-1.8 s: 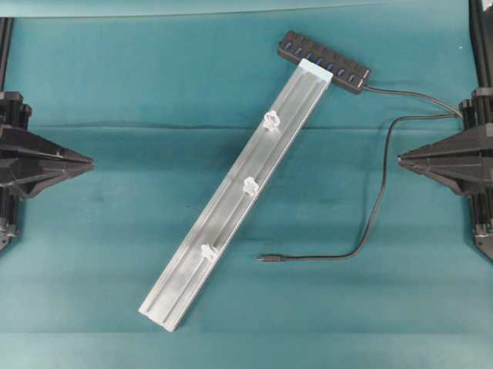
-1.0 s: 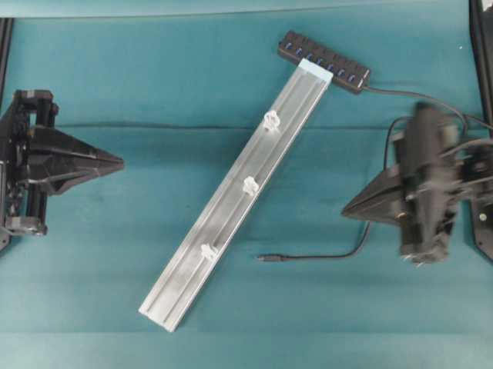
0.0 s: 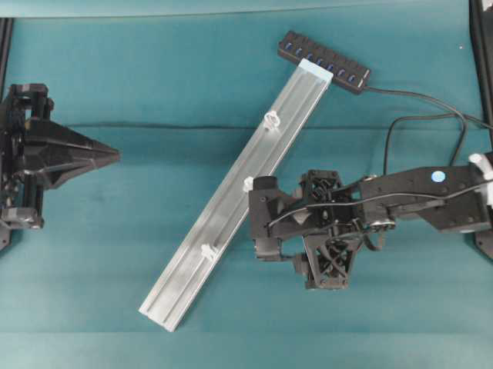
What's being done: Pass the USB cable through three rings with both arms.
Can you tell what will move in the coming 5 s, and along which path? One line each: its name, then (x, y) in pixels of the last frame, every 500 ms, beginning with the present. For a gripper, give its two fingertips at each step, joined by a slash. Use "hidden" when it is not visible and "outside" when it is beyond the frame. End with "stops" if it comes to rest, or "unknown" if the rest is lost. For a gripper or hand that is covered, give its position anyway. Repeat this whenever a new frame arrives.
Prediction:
black USB cable: (384, 171) (384, 171) (384, 171) (384, 172) (390, 157) (398, 132) (418, 99) (433, 78) (441, 71) (438, 75) (430, 82)
robot's left gripper: (112, 152)/(112, 153) (112, 152)/(112, 152) (112, 151)/(112, 152) (112, 151)/(112, 152) (111, 151)/(111, 152) (110, 152)/(110, 152) (103, 150)/(103, 151) (104, 159)/(104, 159) (109, 157)/(109, 161) (109, 155)/(109, 160) (109, 152)/(108, 157)
robot's right gripper: (294, 269)/(291, 220) (294, 271)/(290, 226) (290, 275)/(287, 232) (293, 273)/(290, 249) (297, 269)/(296, 262) (301, 231)/(300, 224) (327, 156)/(325, 148) (347, 58)/(345, 50) (347, 24)/(344, 18) (332, 48)/(328, 42) (313, 67)/(309, 61)

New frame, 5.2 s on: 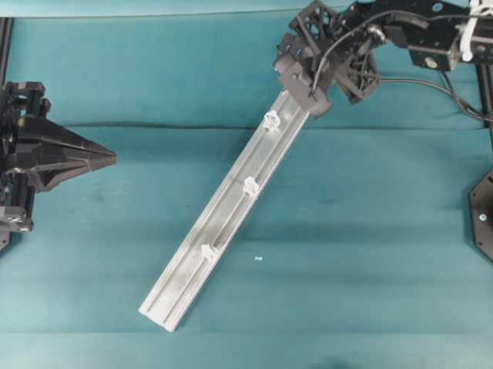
black USB cable: (428, 82) (425, 82) (424, 82) (422, 82) (420, 82) stops
robot's left gripper: (109, 151)/(108, 156) (108, 146)/(107, 151) (116, 148)/(115, 153) (116, 148)/(116, 153) (118, 149)/(118, 154) (165, 102)/(171, 137) (218, 102)/(236, 141) (238, 110)/(259, 143) (257, 107)/(280, 138) (260, 114)/(283, 143) (265, 119)/(281, 138)
robot's right gripper: (313, 74)/(308, 68) (311, 79)/(306, 74) (310, 83)/(306, 78) (303, 94)/(299, 89) (293, 105)/(289, 100) (290, 110)/(285, 105) (287, 113)/(282, 108) (282, 113)/(278, 107) stops

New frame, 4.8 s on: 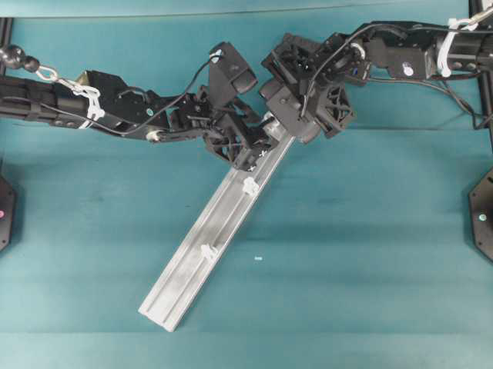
black USB cable: (416, 82) (415, 82) (415, 82) (414, 82) (410, 82) (406, 81) stops
robot's left gripper: (262, 114)/(285, 143) (271, 126)/(273, 129) (271, 127)/(273, 129) (262, 133)/(264, 135) (250, 144)/(252, 146) (251, 151)/(253, 153) (250, 150)/(251, 153) (250, 151)/(251, 153) (245, 153)/(247, 156) (216, 144)/(237, 176) (176, 145)/(197, 178)
robot's right gripper: (281, 115)/(277, 110) (281, 115)/(277, 110) (281, 116)/(277, 111) (288, 129)/(264, 91) (293, 130)/(275, 90) (278, 139)/(259, 98) (272, 146)/(255, 110) (262, 135)/(259, 130) (262, 136)/(259, 130) (273, 135)/(269, 130) (274, 140)/(270, 136)

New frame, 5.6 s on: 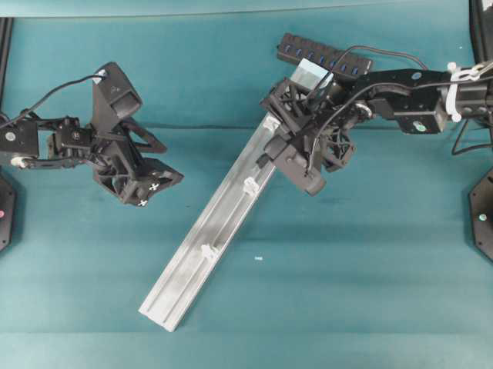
black USB cable: (404, 81) (402, 83) (400, 84) (397, 86) (394, 88) (391, 90) (389, 92) stops
robot's left gripper: (166, 145)/(186, 177) (161, 142)/(180, 175) (153, 163)/(170, 198) (166, 166)/(183, 200) (175, 168)/(193, 201) (175, 168)/(193, 201) (184, 167)/(202, 200) (199, 167)/(217, 200) (228, 171)/(247, 203) (240, 172)/(260, 203) (245, 178)/(259, 199)
robot's right gripper: (280, 146)/(276, 142) (278, 157)/(273, 153) (277, 161)/(272, 157) (269, 163)/(265, 159) (271, 163)/(267, 159) (270, 170)/(265, 165) (264, 178)/(260, 174) (260, 184)/(255, 179) stops

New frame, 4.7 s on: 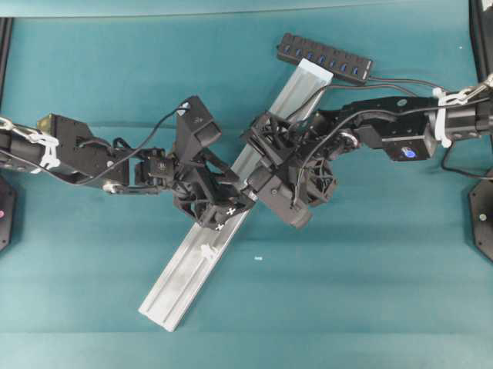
black USB cable: (385, 94) (385, 94) (385, 94) (385, 94) (384, 95) (382, 98) (378, 101) stops
robot's left gripper: (240, 174)/(260, 203) (252, 190)/(255, 194) (253, 191)/(255, 194) (251, 192)/(253, 195) (249, 194)/(252, 197) (241, 201)/(244, 204) (225, 219)/(228, 221) (226, 217)/(228, 219) (226, 217)/(228, 219) (222, 215)/(225, 217) (212, 203)/(235, 220)
robot's right gripper: (258, 181)/(254, 177) (258, 181)/(254, 176) (258, 182)/(254, 177) (258, 181)/(254, 177) (272, 195)/(243, 166) (273, 187)/(246, 156) (274, 195)/(249, 165) (249, 204)/(225, 177) (240, 211)/(228, 197) (234, 206)/(230, 202) (244, 209)/(239, 205)

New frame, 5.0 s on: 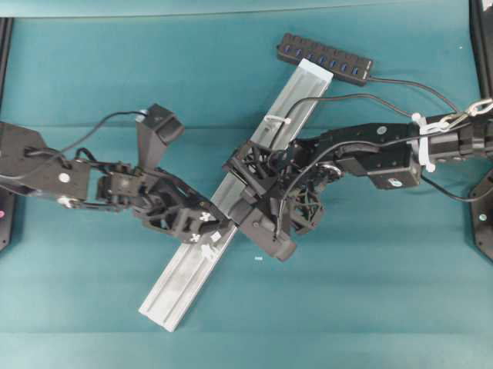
black USB cable: (375, 99) (374, 98) (374, 99) (370, 104) (367, 108) (363, 112) stops
robot's left gripper: (213, 204)/(234, 220) (176, 209)/(195, 233) (153, 228)/(166, 256) (144, 243)/(156, 274) (140, 244)/(153, 276) (145, 246)/(160, 278) (151, 248)/(166, 280) (180, 257)/(200, 289) (189, 240)/(210, 270) (197, 249)/(216, 280) (197, 252)/(214, 280)
robot's right gripper: (244, 209)/(239, 205) (244, 208)/(240, 204) (240, 210)/(235, 206) (235, 218)/(230, 214) (230, 228)/(225, 225) (218, 235)/(213, 231) (214, 242)/(210, 238) stops

